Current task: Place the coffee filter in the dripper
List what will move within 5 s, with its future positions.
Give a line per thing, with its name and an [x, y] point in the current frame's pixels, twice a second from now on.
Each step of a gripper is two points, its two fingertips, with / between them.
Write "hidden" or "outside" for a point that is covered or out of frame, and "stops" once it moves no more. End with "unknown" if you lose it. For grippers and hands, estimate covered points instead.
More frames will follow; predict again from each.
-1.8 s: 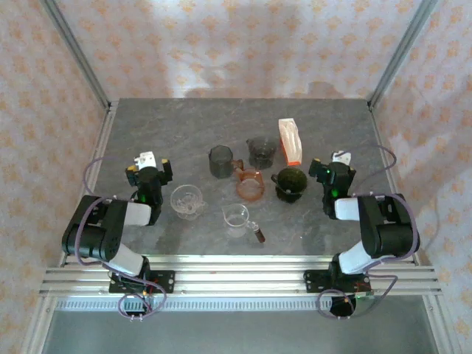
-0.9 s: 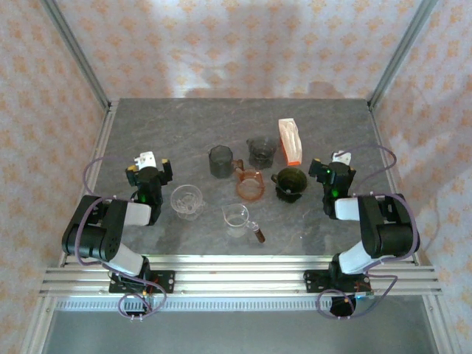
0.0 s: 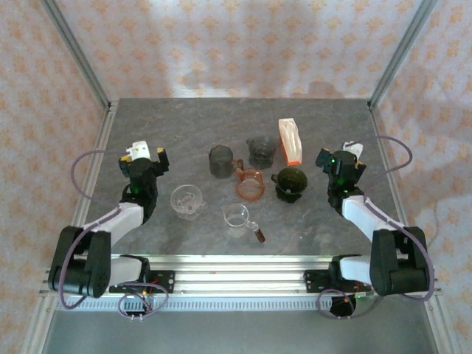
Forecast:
clear glass dripper: [187, 202] [187, 202] [187, 202] [188, 202] [188, 201] [191, 192] [221, 202] [235, 206] stops
robot's left gripper: [130, 156]/[157, 150] [120, 163]/[134, 142] [154, 190]/[165, 179] [164, 205]/[172, 198] [173, 204]/[174, 203] [177, 195]/[177, 195] [213, 198]/[213, 198] [220, 205]/[220, 205] [221, 202]/[221, 202] [221, 204]/[221, 204] [218, 206]/[227, 203]
robot's right gripper: [328, 152]/[353, 162] [337, 151]/[354, 172] [308, 174]/[330, 188] [300, 182]/[323, 194] [299, 186]/[322, 197] stops

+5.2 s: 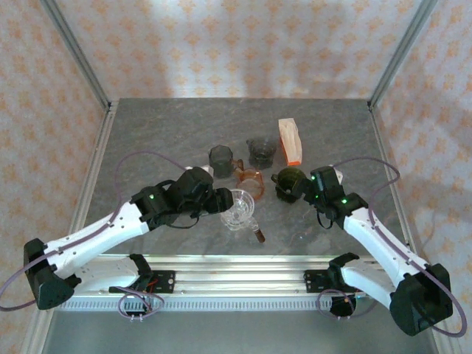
white paper coffee filter: [292, 141] [292, 141] [292, 141] [292, 141] [292, 141] [292, 141] [292, 141] [294, 141] [298, 140] [297, 147] [274, 195]
robot's left gripper: [215, 203]/[230, 199] [186, 184]/[212, 179] [182, 186]/[206, 184] [184, 190]/[209, 188] [183, 189]/[208, 188] [182, 190]/[207, 187] [184, 189]/[208, 187] [184, 190]/[208, 187] [184, 190]/[209, 187] [185, 189]/[208, 186] [188, 197]/[210, 193]
robot's right gripper: [301, 187]/[324, 199] [299, 167]/[323, 176] [291, 138]/[300, 139] [290, 133]/[297, 133] [292, 131]/[297, 132] [292, 132]/[295, 132] [294, 130]/[294, 130] [298, 132]/[298, 132] [304, 126]/[304, 126] [307, 139]/[307, 139] [277, 187]/[277, 187]

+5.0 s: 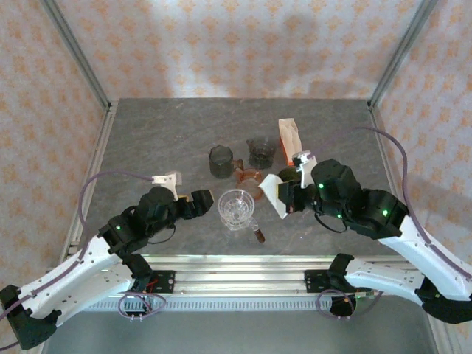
white paper coffee filter: [274, 195] [259, 198] [245, 202] [238, 204] stops
robot's left gripper: [188, 197]/[210, 193] [191, 197]/[213, 193] [192, 197]/[214, 193] [193, 197]/[215, 194] [202, 193]/[218, 193] [213, 197]/[225, 199] [209, 200]/[221, 202] [208, 202]/[221, 204] [209, 199]/[227, 202] [209, 202]/[223, 204] [209, 202]/[223, 204]
robot's right gripper: [278, 186]/[278, 186] [257, 190]/[257, 190] [241, 190]/[241, 190] [232, 194]/[232, 194] [232, 193]/[245, 190] [254, 194]/[269, 191] [247, 194]/[260, 191] [250, 192]/[250, 192] [250, 192]/[250, 192] [242, 195]/[258, 189] [238, 204]/[257, 197]

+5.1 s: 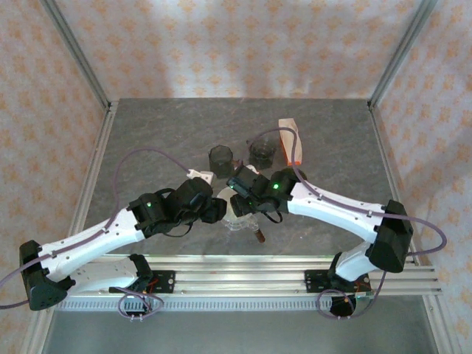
robot's left gripper: [209, 202]/[223, 205] [209, 202]/[225, 205] [208, 200]/[227, 202] [211, 202]/[222, 204] [210, 203]/[224, 205] [210, 203]/[224, 204] [207, 201]/[225, 202] [188, 195]/[209, 195] [176, 204]/[198, 202] stops
robot's right gripper: [239, 205]/[257, 198] [238, 207]/[256, 200] [238, 207]/[256, 200] [238, 206]/[256, 199] [239, 197]/[258, 191] [249, 201]/[268, 196] [255, 193]/[274, 189] [274, 213]/[290, 210] [268, 235]/[280, 232] [258, 239]/[270, 235] [251, 235]/[261, 230]

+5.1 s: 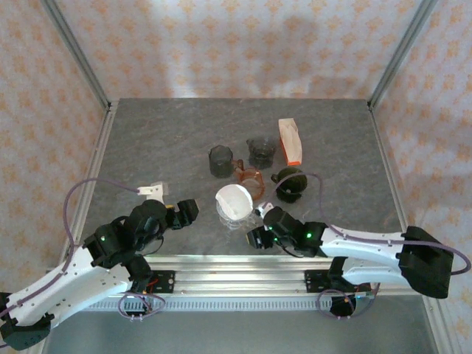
clear glass dripper: [237, 209] [232, 204] [222, 194] [209, 184] [195, 171] [189, 156] stops
clear glass server with wooden handle: [239, 221] [235, 216] [225, 207] [212, 196] [198, 184] [192, 169] stops
white paper coffee filter: [235, 202] [232, 198] [221, 188] [208, 178] [194, 165] [188, 150] stops
robot's left gripper: [173, 207]/[195, 203] [173, 207]/[194, 203] [169, 207]/[190, 203] [162, 207]/[182, 203] [156, 207]/[177, 203] [155, 208]/[176, 204] [154, 208]/[176, 204] [157, 209]/[181, 204] [173, 212]/[195, 208] stops
robot's right gripper: [250, 234]/[260, 229] [245, 231]/[254, 226] [234, 223]/[243, 218] [220, 214]/[229, 208] [205, 200]/[214, 196] [196, 185]/[207, 181] [201, 194]/[214, 187] [217, 191]/[232, 187] [253, 170]/[268, 171] [253, 172]/[263, 171] [259, 176]/[259, 176]

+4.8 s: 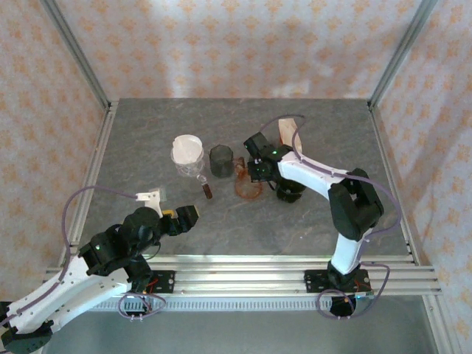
orange glass server: [248, 183] [248, 195] [250, 213] [254, 221] stops
dark green dripper: [290, 184] [290, 184] [290, 184] [290, 184] [290, 184] [289, 184] [289, 184] [283, 182] [259, 200] [255, 210] [254, 210]
robot's right gripper: [257, 175]/[261, 174] [262, 186]/[262, 186] [263, 206]/[263, 206] [264, 211]/[267, 209] [265, 198]/[282, 194] [300, 177]/[315, 184] [301, 186]/[307, 189] [301, 183]/[302, 183] [270, 196]/[271, 196] [269, 206]/[270, 206] [270, 205]/[271, 205]

